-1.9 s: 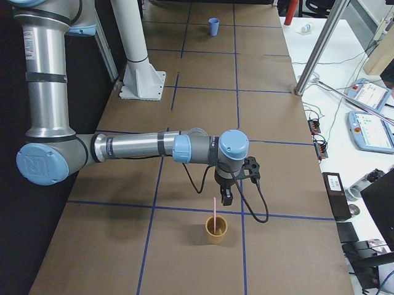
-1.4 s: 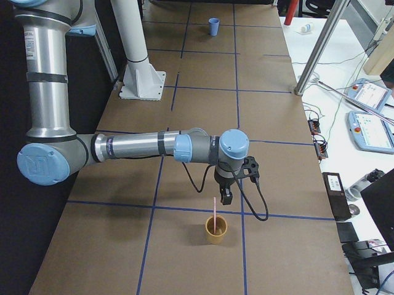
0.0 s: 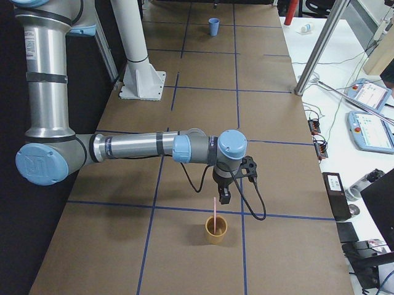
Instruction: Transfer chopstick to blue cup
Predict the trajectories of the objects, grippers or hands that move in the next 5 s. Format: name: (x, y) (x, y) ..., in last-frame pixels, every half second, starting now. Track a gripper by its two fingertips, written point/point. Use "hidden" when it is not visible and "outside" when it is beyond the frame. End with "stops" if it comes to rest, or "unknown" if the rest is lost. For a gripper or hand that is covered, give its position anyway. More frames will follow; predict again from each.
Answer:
blue cup: (214, 27) (214, 27) (214, 27) (214, 35) (214, 52) (214, 69) (214, 79) stops
robot's left gripper: (215, 9)/(214, 13) (216, 16)/(215, 21) (215, 21)/(214, 24) (218, 25)/(218, 25) (222, 36)/(222, 37) (215, 65)/(215, 65) (214, 76)/(214, 76) (216, 76)/(216, 76) (215, 71)/(217, 76) (214, 69)/(217, 75) (214, 68)/(217, 74)
robot's right gripper: (218, 178)/(222, 200) (218, 178)/(222, 199) (218, 178)/(222, 200) (218, 179)/(221, 200) (218, 178)/(222, 199) (219, 177)/(223, 198) (219, 176)/(224, 197) (220, 174)/(225, 195) (220, 175)/(226, 196) (221, 179)/(230, 199) (220, 184)/(234, 199)

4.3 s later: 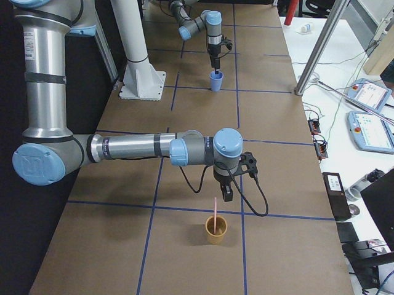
pink chopstick: (215, 218) (215, 218) (215, 218) (215, 218) (215, 219) (214, 219) (218, 203) (224, 179) (228, 113) (228, 74) hidden
tan wooden cup: (216, 229) (216, 229) (216, 229) (216, 229) (212, 228) (207, 226) stops
robot's left gripper: (214, 69)/(217, 75) (214, 68)/(217, 74) (213, 66)/(216, 72) (216, 51)/(219, 55) (217, 46)/(221, 50) (217, 46)/(220, 50) (216, 47)/(220, 50) (218, 42)/(222, 45) (217, 32)/(220, 37) (216, 28)/(219, 33) (216, 27)/(218, 33)
robot's right gripper: (220, 177)/(227, 198) (220, 182)/(233, 199) (218, 189)/(233, 201) (213, 196)/(229, 206) (218, 201)/(222, 204) (224, 201)/(226, 202) (231, 191)/(233, 192) (236, 150)/(238, 152) (243, 96)/(244, 97) (239, 59)/(240, 61) (231, 52)/(231, 53)

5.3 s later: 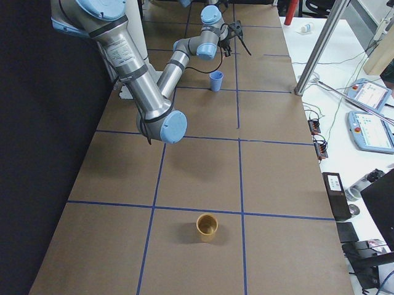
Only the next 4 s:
robot's left gripper: (216, 27)/(218, 33) (216, 27)/(218, 33) (216, 26)/(218, 32) (216, 18)/(215, 25) (220, 2)/(217, 8) outside outside outside outside
robot's right gripper: (230, 53)/(231, 54) (228, 57)/(229, 58) (226, 56)/(228, 63) (232, 67)/(237, 82) (240, 114)/(248, 131) (228, 175)/(238, 195) (217, 192)/(224, 214) (215, 192)/(222, 214) (214, 193)/(221, 215)

